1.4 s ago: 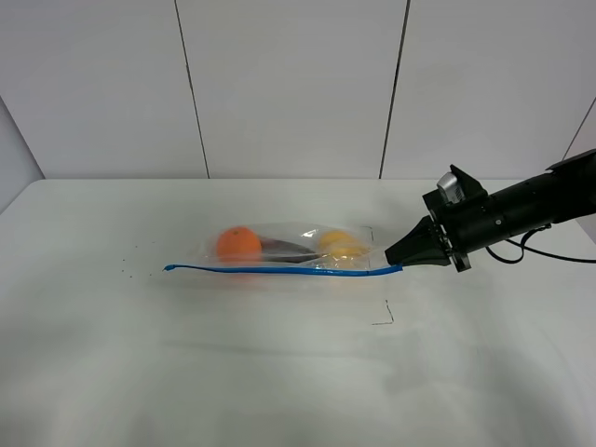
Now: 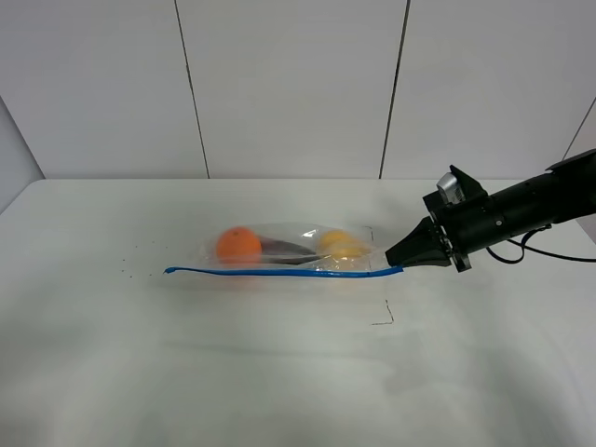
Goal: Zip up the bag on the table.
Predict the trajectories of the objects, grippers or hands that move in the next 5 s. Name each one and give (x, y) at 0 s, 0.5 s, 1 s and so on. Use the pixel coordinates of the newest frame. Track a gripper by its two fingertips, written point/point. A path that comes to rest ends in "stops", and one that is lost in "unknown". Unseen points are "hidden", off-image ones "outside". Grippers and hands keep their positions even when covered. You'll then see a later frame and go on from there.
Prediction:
clear plastic bag with blue zipper: (288, 253) (288, 260) (288, 282) (288, 300) stops
black robot gripper: (387, 258)/(390, 264) (386, 255)/(392, 264) (381, 244)/(398, 265) (386, 234)/(411, 264) (433, 229)/(449, 251) (479, 224)/(487, 239) (519, 227)/(522, 237) (545, 237)/(547, 250) outside outside outside

